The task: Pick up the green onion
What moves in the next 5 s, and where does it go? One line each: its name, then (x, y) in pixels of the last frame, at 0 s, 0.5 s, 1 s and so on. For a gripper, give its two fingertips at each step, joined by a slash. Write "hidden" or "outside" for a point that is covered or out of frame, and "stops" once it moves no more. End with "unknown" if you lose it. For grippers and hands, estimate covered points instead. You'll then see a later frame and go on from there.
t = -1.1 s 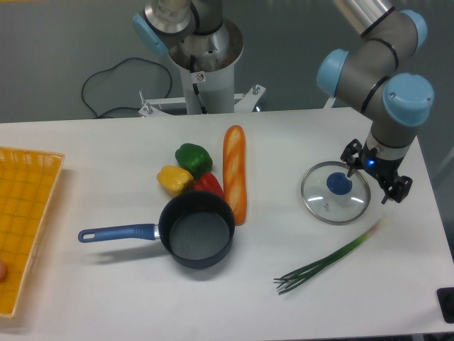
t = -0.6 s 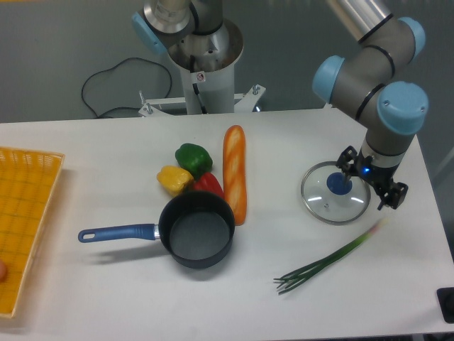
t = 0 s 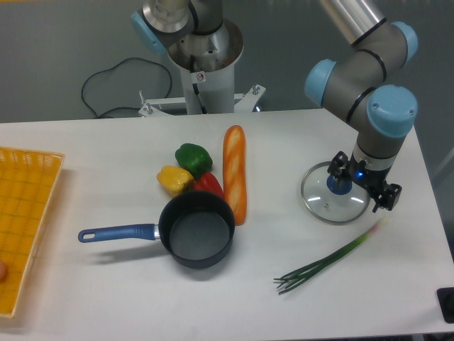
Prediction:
green onion: (331, 258) (331, 258) (331, 258) (331, 258) (331, 258) (331, 258) (329, 257) (325, 255) (321, 251) (318, 254) (313, 254)
gripper: (374, 207)/(340, 186) (366, 216)/(330, 198) (355, 248)/(318, 230) (342, 259)/(306, 240) (328, 270)/(294, 251) (323, 282)/(291, 265) (313, 280)/(295, 271) (305, 276)/(301, 274) (302, 274)/(302, 274) (311, 274)/(310, 274) (311, 268)/(309, 268)

